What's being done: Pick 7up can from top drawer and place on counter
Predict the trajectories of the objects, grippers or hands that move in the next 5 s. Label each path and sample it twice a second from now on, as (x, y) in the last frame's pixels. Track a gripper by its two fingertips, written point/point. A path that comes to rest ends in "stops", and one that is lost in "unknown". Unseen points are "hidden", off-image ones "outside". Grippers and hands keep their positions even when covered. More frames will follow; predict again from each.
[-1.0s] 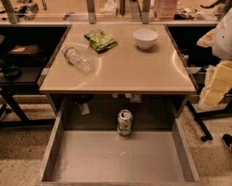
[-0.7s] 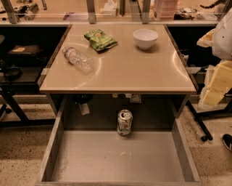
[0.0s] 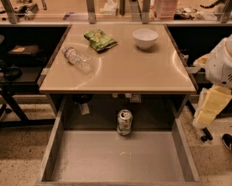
robot gripper with yellow fingers: (196, 126)/(194, 64) (184, 145)/(182, 85) (174, 154)/(173, 99) (168, 154)/(169, 101) (152, 153)/(158, 107) (140, 150)/(149, 109) (129, 150)/(137, 113) (123, 147)/(132, 109) (120, 143)/(130, 105) (118, 136)/(127, 109) (118, 130)/(125, 113)

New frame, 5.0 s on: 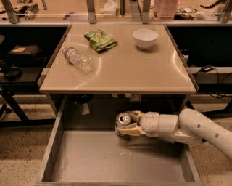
7up can: (123, 125) (128, 126) (133, 116) (138, 99) (137, 76) (136, 58) (135, 58) (135, 61) (137, 61) (138, 60) (129, 61)
robot gripper with yellow fingers: (118, 130)/(125, 113) (123, 132)/(129, 114) (127, 122)/(133, 103) (130, 106)/(136, 85) (130, 83)/(137, 61) (130, 63)/(138, 42) (129, 60)/(138, 43) (128, 63)/(138, 47) (128, 65)/(138, 50) (129, 64)/(139, 49) (128, 68)/(143, 46)

